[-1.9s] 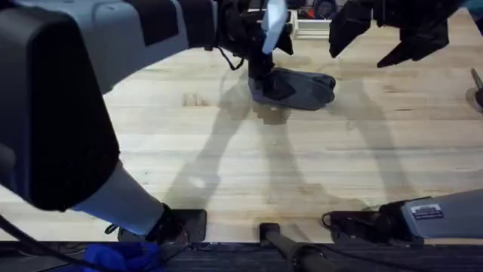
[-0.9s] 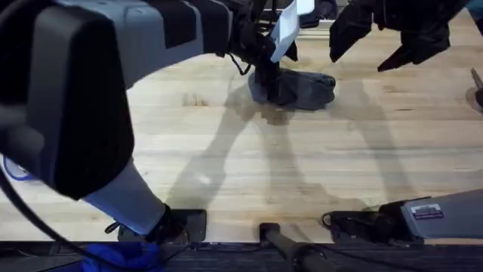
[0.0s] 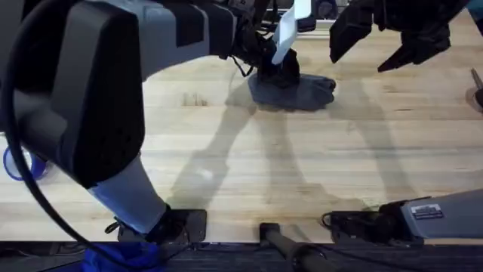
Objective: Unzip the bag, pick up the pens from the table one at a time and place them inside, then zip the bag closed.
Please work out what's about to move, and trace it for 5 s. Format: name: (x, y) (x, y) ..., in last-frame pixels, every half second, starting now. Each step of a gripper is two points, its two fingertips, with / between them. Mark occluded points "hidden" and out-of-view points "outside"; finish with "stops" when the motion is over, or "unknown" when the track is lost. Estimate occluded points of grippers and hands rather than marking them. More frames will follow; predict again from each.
robot's right gripper: (332, 57)/(375, 64) (363, 47)/(406, 62) (357, 67)/(382, 91) (342, 66)/(359, 90) (340, 68)/(356, 89) (335, 69)/(351, 89) (325, 67)/(340, 84) (312, 70)/(328, 86) (304, 76)/(319, 90) (310, 81)/(314, 86) (312, 83)/(312, 83)

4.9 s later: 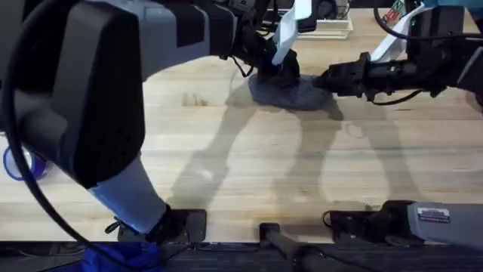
robot's right gripper: (312, 83)/(312, 83) (315, 82)/(315, 82) (327, 80)/(327, 80) (344, 79)/(344, 79) (359, 77)/(359, 77) (358, 64)/(368, 87) (359, 67)/(371, 91) (350, 70)/(363, 92) (334, 69)/(348, 89) (322, 68)/(336, 87) (308, 69)/(323, 86)

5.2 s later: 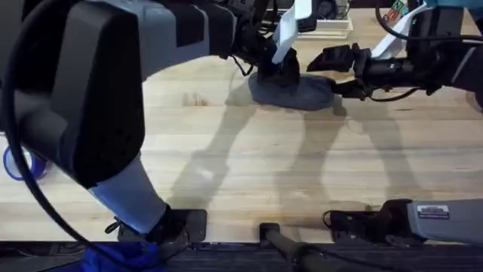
robot's right gripper: (305, 68)/(319, 85) (305, 64)/(316, 83) (308, 60)/(317, 80) (310, 60)/(319, 78) (317, 65)/(326, 83) (332, 79)/(353, 91) (333, 100)/(366, 105) (327, 101)/(366, 100) (310, 94)/(347, 93) (304, 90)/(340, 89) (299, 91)/(332, 90)

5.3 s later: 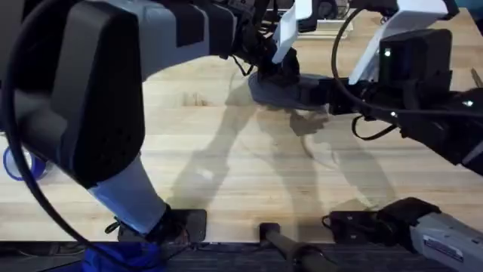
robot's right gripper: (298, 88)/(332, 87) (295, 89)/(328, 86) (290, 88)/(321, 86) (295, 88)/(319, 87) (308, 89)/(308, 89) (308, 89)/(308, 89) (312, 83)/(312, 83) (317, 84)/(317, 84) (325, 88)/(325, 88) (338, 91)/(338, 91) (348, 94)/(348, 94)

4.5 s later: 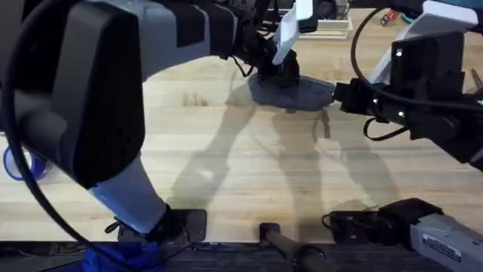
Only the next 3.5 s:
robot's left gripper: (296, 77)/(296, 77) (297, 78)/(297, 78) (299, 78)/(299, 78) (299, 78)/(299, 78) (299, 77)/(299, 77) (294, 58)/(295, 91) (293, 45)/(299, 80) (265, 54)/(283, 86)
robot's right gripper: (338, 91)/(338, 91) (348, 94)/(348, 94) (354, 100)/(354, 100) (356, 112)/(356, 112) (355, 111)/(357, 111) (342, 101)/(374, 115) (349, 89)/(382, 104) (346, 88)/(381, 99)

